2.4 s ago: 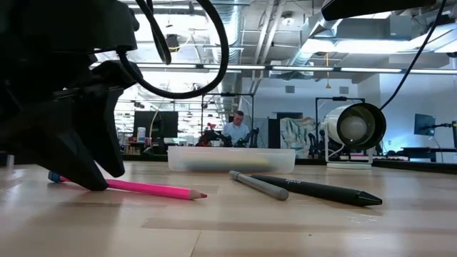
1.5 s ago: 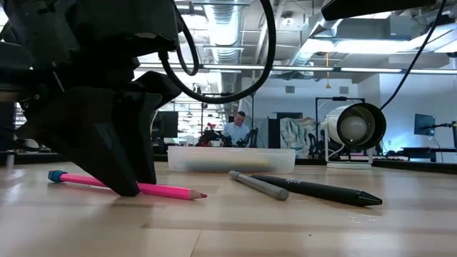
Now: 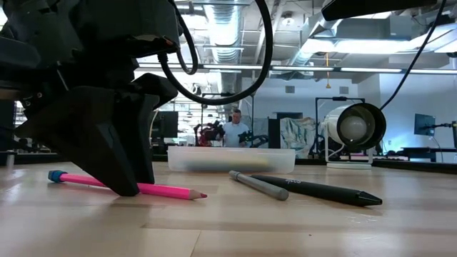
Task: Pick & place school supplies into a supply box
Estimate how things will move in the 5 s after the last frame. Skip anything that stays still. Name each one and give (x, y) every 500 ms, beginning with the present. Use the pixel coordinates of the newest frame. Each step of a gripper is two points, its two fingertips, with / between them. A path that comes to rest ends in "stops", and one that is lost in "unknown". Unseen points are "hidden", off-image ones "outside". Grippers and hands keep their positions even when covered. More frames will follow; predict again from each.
pink pencil with blue eraser: (127, 186) (117, 186) (78, 186) (86, 183) stops
robot's left gripper: (105, 225)/(87, 237) (91, 219)/(71, 230) (53, 185)/(31, 194) (60, 198)/(41, 207) (81, 192)/(52, 207) (103, 195)/(77, 205) (70, 203)/(36, 213) (79, 159)/(46, 159) (164, 83)/(137, 76) (88, 156)/(58, 157) (91, 171)/(61, 174)
robot's right gripper: (325, 16)/(324, 15) (325, 16)/(324, 15) (320, 21)/(319, 19) (306, 39)/(306, 38) (306, 41)/(306, 39) (306, 41)/(306, 40) (306, 42)/(306, 40) (307, 42)/(306, 41) (307, 42)/(306, 41) (302, 46)/(302, 44) (302, 48)/(302, 47)

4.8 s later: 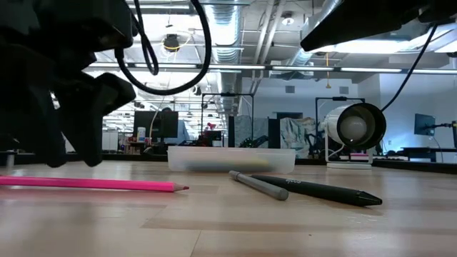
pink pencil with blue eraser: (86, 183) (86, 183) (85, 184) (85, 184) (83, 184) (81, 184) (79, 183) (97, 165) (144, 124) (204, 119) (230, 127)
robot's left gripper: (93, 164)/(63, 165) (89, 179)/(60, 183) (96, 201)/(69, 211) (78, 208)/(65, 212) (71, 210)/(70, 211) (59, 207)/(58, 207) (63, 206)/(62, 206) (87, 170)/(86, 170) (151, 127)/(151, 127) (210, 119)/(210, 119) (243, 120)/(243, 120)

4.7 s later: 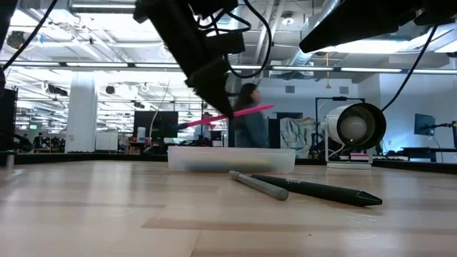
pink pencil with blue eraser: (223, 117) (234, 134) (234, 162) stops
black pen: (316, 191) (316, 191) (316, 191) (316, 191) (316, 191) (316, 191) (316, 191) (316, 191) (298, 193) (304, 191) (305, 186)
grey pen: (259, 186) (259, 186) (259, 186) (259, 186) (259, 186) (259, 186) (259, 186) (259, 186) (233, 186) (223, 187) (203, 188)
robot's left gripper: (232, 116)/(232, 116) (239, 133)/(239, 134) (233, 128)/(236, 132) (203, 68)/(198, 69) (85, 33)/(68, 39) (108, 59)/(98, 67) (111, 69)/(98, 78) stops
robot's right gripper: (302, 49)/(302, 48) (303, 50)/(302, 48) (302, 49)/(302, 48) (282, 68)/(284, 70) (271, 94)/(274, 98) (280, 140)/(284, 141) (300, 150)/(305, 150) (287, 156)/(294, 157) (286, 183)/(292, 181) (270, 171)/(278, 171) (274, 196)/(281, 194)

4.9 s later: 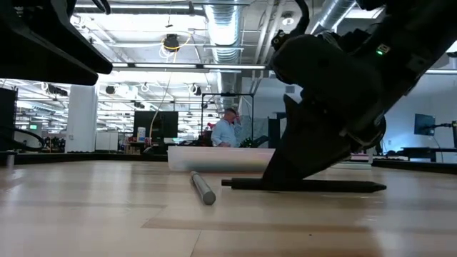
black pen: (304, 186) (306, 185) (308, 185) (311, 185) (311, 185) (311, 185) (317, 184) (331, 182) (298, 155) (266, 128) (244, 122)
robot's right gripper: (267, 191)/(276, 190) (305, 213)/(304, 203) (309, 218)/(309, 217) (312, 219)/(312, 218) (311, 219)/(310, 217) (320, 224)/(319, 222) (325, 217)/(324, 216) (315, 187)/(315, 186) (294, 164)/(293, 164) (248, 110)/(248, 109) (226, 120)/(227, 119)

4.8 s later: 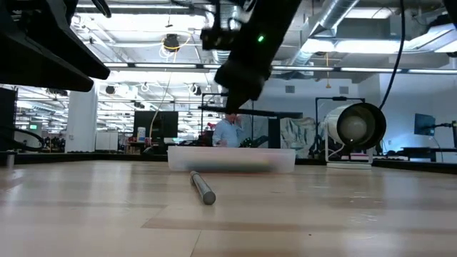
black pen: (247, 112) (238, 138) (230, 163) stops
grey pen: (203, 188) (203, 188) (203, 188) (203, 188) (211, 187) (229, 185) (251, 182) (260, 183) (260, 183) (259, 183) (279, 181)
robot's right gripper: (229, 112)/(230, 111) (227, 125)/(230, 123) (210, 120)/(220, 121) (201, 161)/(212, 160) (193, 170)/(215, 168) (196, 195)/(217, 191) (249, 211)/(252, 208) (264, 213)/(264, 213) (264, 214)/(264, 213) (262, 212)/(262, 212) (262, 184)/(262, 183)

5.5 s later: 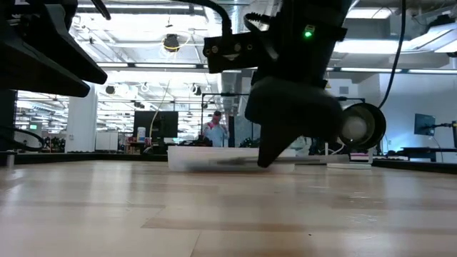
pink pencil with blue eraser: (234, 162) (234, 162) (234, 162) (234, 162) (234, 163) (234, 163) (234, 163) (260, 172) (286, 180) (307, 187) (307, 187)
black pen: (230, 163) (230, 163) (230, 163) (230, 163) (230, 164) (230, 164) (230, 165) (256, 173) (282, 182) (303, 188) (303, 188)
grey pen: (279, 161) (257, 114) (233, 118) (230, 163) (230, 163) (230, 163) (230, 163) (255, 171) (281, 179) (301, 186) (301, 186)
translucent supply box with orange lid: (231, 159) (231, 159) (231, 159) (231, 159) (232, 159) (233, 159) (233, 159) (236, 164) (238, 169) (239, 173) (239, 173)
robot's left gripper: (105, 81)/(89, 92) (105, 81)/(89, 92) (104, 81)/(89, 92) (103, 85)/(88, 96) (100, 92)/(86, 104) (90, 108)/(81, 120) (90, 108)/(81, 120) (90, 109)/(81, 120) (86, 110)/(80, 120) stops
robot's right gripper: (265, 163)/(265, 163) (251, 116)/(251, 116) (229, 116)/(229, 116) (230, 133)/(232, 130) (199, 134)/(204, 129) (201, 152)/(208, 150) (205, 158)/(212, 156) (211, 165)/(216, 163) (235, 178)/(233, 173) (261, 182)/(253, 173) (230, 137)/(229, 128)

